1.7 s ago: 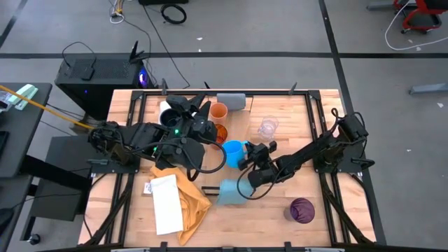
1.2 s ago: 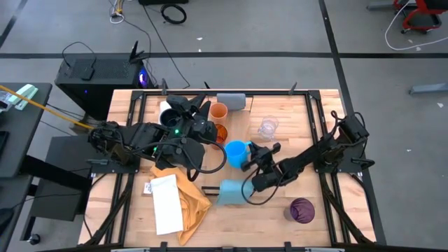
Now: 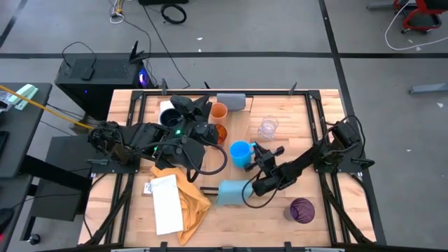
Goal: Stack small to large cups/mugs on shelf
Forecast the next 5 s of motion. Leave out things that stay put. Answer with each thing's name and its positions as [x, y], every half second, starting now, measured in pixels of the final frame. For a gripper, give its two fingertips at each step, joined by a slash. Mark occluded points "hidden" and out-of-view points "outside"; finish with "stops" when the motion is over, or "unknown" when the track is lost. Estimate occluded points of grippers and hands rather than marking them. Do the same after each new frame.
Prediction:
blue plastic mug: [241, 154] [240, 156] [240, 157] [239, 159] [239, 161] [238, 163] [237, 165] [238, 166] stops
robot's right gripper: [254, 143]/[255, 142] [253, 144]/[253, 144] [250, 147]/[252, 146] [246, 151]/[249, 150] [247, 151]/[249, 149] [249, 156]/[251, 154] [248, 160]/[250, 158] [248, 160]/[251, 157] [246, 165]/[249, 161] [245, 169]/[248, 163] [249, 170]/[251, 164]

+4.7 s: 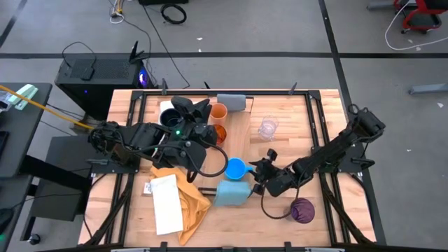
blue plastic mug: [236, 169] [236, 169] [235, 169] [234, 168] [233, 168] [233, 168] [232, 167] [232, 167] [230, 167] [223, 166] [218, 164]
robot's right gripper: [247, 169]/[249, 163] [250, 172]/[252, 165] [246, 171]/[247, 164] [244, 172]/[244, 166] [243, 174]/[243, 167] [242, 172]/[242, 163] [242, 175]/[241, 165] [242, 175]/[241, 162] [239, 172]/[237, 159] [229, 172]/[229, 160] [228, 164]/[229, 152]

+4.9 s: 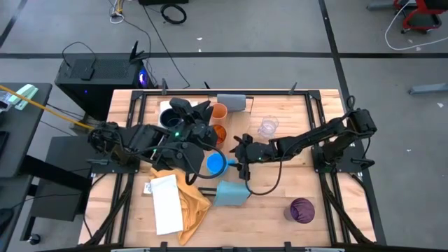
robot's left gripper: [209, 101]/[212, 106] [209, 101]/[212, 106] [209, 101]/[212, 106] [209, 101]/[212, 106] [214, 106]/[217, 112] [270, 93]/[271, 100] [257, 104]/[258, 107] [206, 101]/[207, 103] [199, 102]/[200, 104] stops
robot's right gripper: [228, 164]/[230, 152] [228, 167]/[229, 155] [227, 166]/[229, 154] [227, 167]/[229, 155] [238, 156]/[240, 144] [274, 144]/[275, 132] [291, 139]/[290, 127] [288, 129]/[291, 118] [275, 121]/[280, 112] [270, 116]/[277, 111] [272, 120]/[279, 116]

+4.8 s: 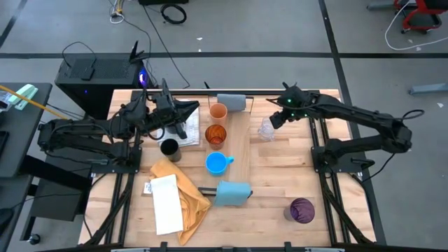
clear plastic cup: [268, 127] [268, 127] [268, 128] [267, 128] [266, 129] [264, 127] [263, 124] [259, 132] [246, 153] [230, 165] [226, 169]
robot's left gripper: [199, 102]/[200, 104] [199, 102]/[200, 104] [199, 102]/[200, 104] [199, 102]/[199, 104] [199, 102]/[199, 103] [199, 102]/[199, 103] [199, 102]/[199, 103] [199, 102]/[199, 103] [196, 95]/[197, 96] [194, 89]/[194, 90] [194, 89]/[194, 90]
robot's right gripper: [271, 119]/[279, 115] [272, 119]/[280, 116] [270, 121]/[276, 117] [271, 121]/[274, 119] [271, 120]/[272, 120] [272, 119]/[272, 119] [271, 110]/[272, 110] [265, 121]/[266, 121] [254, 146]/[255, 146] [234, 155]/[234, 154] [232, 156]/[232, 156]

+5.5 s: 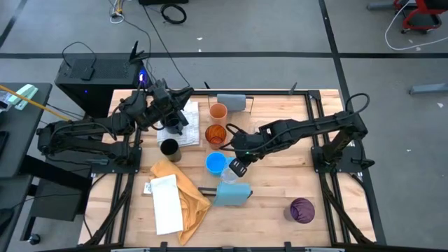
clear plastic cup: [230, 174] [227, 176] [224, 178] [221, 178] [218, 178] [213, 178] stops
robot's right gripper: [236, 160]/[237, 159] [234, 163]/[234, 163] [233, 163]/[233, 162] [231, 168]/[232, 168] [230, 170]/[231, 170] [225, 175]/[226, 175] [224, 175]/[225, 175] [228, 174]/[229, 174] [228, 175]/[229, 175] [225, 175]/[226, 175] [223, 176]/[225, 176]

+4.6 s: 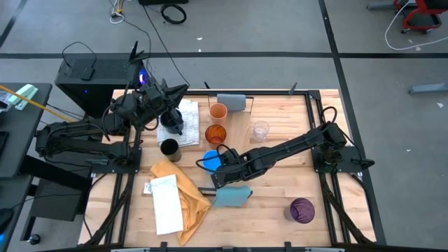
robot's left gripper: [187, 85]/[189, 87] [187, 85]/[189, 87] [188, 85]/[188, 87] [188, 85]/[189, 87] [188, 86]/[189, 87] [188, 86]/[189, 88] [190, 89]/[190, 90] [193, 95]/[194, 97] stops
robot's right gripper: [225, 175]/[226, 175] [223, 177]/[225, 176] [222, 177]/[225, 176] [222, 179]/[225, 178] [220, 179]/[225, 177] [224, 173]/[228, 170] [253, 156]/[257, 154] [301, 191]/[302, 185] [320, 205]/[319, 199] [317, 203]/[317, 198] [312, 200]/[311, 194]

